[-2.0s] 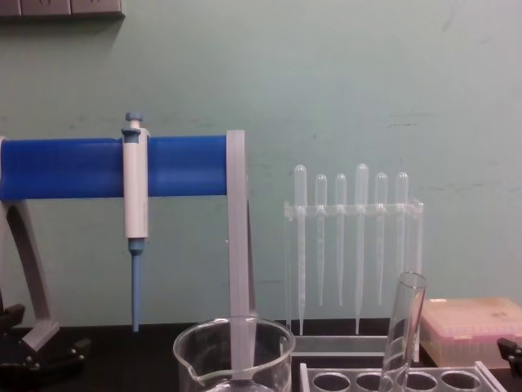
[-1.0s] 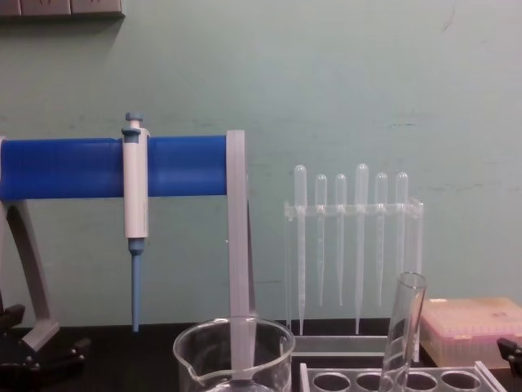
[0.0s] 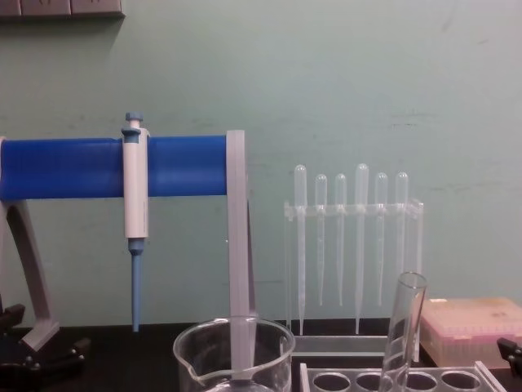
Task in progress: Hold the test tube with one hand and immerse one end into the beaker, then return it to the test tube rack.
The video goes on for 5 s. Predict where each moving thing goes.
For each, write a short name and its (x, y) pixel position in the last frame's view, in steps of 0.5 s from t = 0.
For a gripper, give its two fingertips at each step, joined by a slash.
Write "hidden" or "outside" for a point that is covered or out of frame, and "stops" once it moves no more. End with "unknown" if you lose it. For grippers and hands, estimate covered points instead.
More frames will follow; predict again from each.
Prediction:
glass test tube: (396, 369) (396, 369) (396, 369) (396, 369) (396, 369) (396, 369) (396, 369) (396, 369) (397, 369) (399, 367) (402, 357)
right gripper: (502, 347)/(520, 314) (499, 321)/(520, 287) (496, 294)/(520, 260) (496, 346)/(520, 294) (469, 372)/(486, 306) (418, 372)/(437, 310) (381, 365)/(405, 305) (372, 359)/(395, 303) (376, 349)/(391, 310) (382, 341)/(391, 316) (386, 324)/(393, 303)

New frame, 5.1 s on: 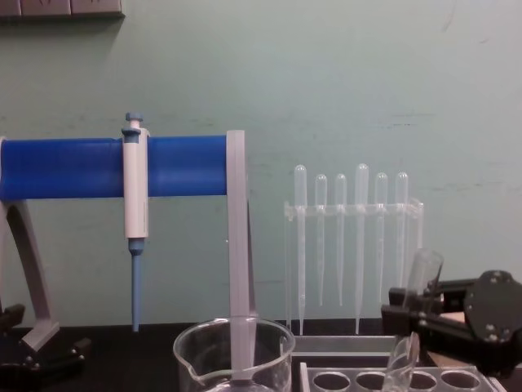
glass test tube: (403, 354) (404, 298) (406, 242) (404, 212) (402, 207) stops
right gripper: (387, 320)/(394, 300) (386, 260)/(393, 243) (386, 199)/(392, 186) (383, 167)/(389, 157) (381, 161)/(387, 152) stops

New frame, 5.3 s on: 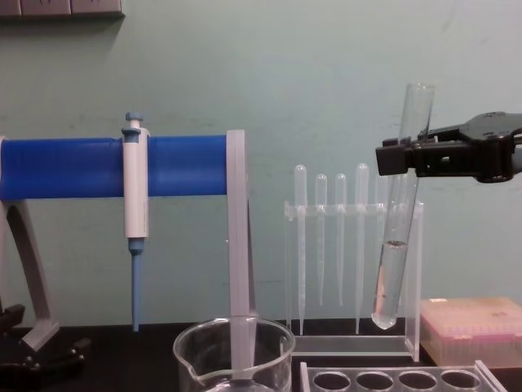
glass test tube: (402, 207) (402, 207) (402, 207) (363, 199) (298, 186) (247, 231) (242, 289) (244, 321) (245, 335) (245, 347) (246, 352)
right gripper: (381, 161)/(387, 152) (381, 161)/(387, 152) (381, 161)/(387, 152) (343, 152)/(350, 144) (279, 137)/(287, 130) (225, 182)/(235, 172) (216, 248)/(226, 235) (218, 284)/(229, 270) (219, 301)/(230, 286) (219, 316)/(231, 300) (221, 321)/(232, 305)

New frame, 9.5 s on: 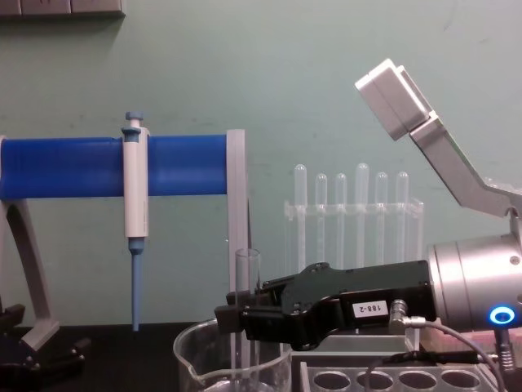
glass test tube: (245, 351) (245, 351) (245, 351) (245, 351) (245, 351) (245, 351) (250, 293) (278, 218) (368, 199) (411, 260) (402, 300)
right gripper: (220, 320)/(231, 304) (220, 320)/(231, 304) (220, 320)/(231, 304) (220, 320)/(231, 304) (220, 320)/(231, 304) (220, 320)/(231, 304) (226, 252)/(236, 239) (258, 171)/(268, 160) (351, 151)/(356, 139) (390, 218)/(395, 202) (380, 264)/(386, 248)

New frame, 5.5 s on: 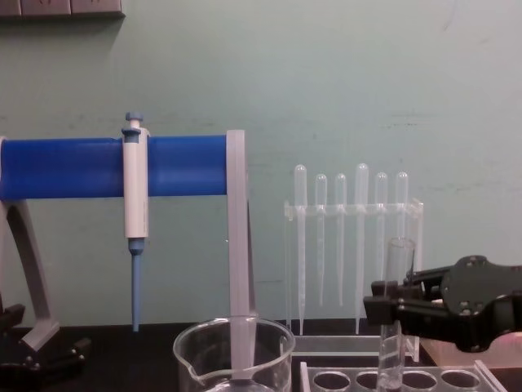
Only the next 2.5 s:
glass test tube: (393, 341) (395, 351) (397, 362) (396, 368) stops
right gripper: (369, 310)/(376, 293) (365, 308)/(378, 282) (361, 305)/(380, 270) (386, 240)/(422, 210) (455, 246)/(505, 217) (482, 279)/(520, 248)

